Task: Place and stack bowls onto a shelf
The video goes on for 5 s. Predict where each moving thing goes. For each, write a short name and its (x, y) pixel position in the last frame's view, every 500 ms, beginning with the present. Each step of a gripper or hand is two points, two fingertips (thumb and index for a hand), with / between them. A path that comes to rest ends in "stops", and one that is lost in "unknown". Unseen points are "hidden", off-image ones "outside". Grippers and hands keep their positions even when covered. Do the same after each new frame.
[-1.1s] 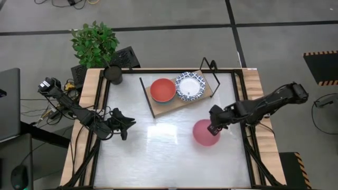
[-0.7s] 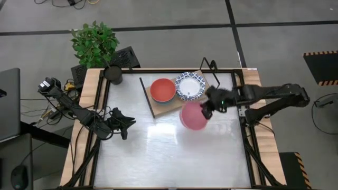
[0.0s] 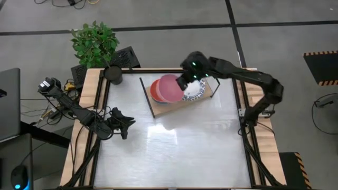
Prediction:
pink bowl: (171, 89) (166, 83) (165, 88) stops
robot's left gripper: (134, 119)/(135, 121) (134, 118)/(135, 120) (134, 118)/(135, 120) (134, 118)/(135, 120) (135, 118)/(136, 120) (135, 122)/(136, 124) (132, 122)/(132, 124) (129, 123)/(129, 125) stops
robot's right gripper: (176, 81)/(177, 80) (172, 77)/(173, 76) (171, 79)/(173, 77) (169, 77)/(171, 74) (196, 85)/(195, 79) (230, 101)/(228, 96) (221, 108)/(219, 104) (213, 112)/(211, 108) (209, 112)/(208, 108) (208, 115)/(207, 111) (208, 115)/(208, 111)

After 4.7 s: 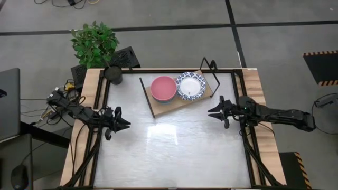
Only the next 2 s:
human hand: outside (8, 179)/(23, 168) (10, 174)/(21, 166) stops

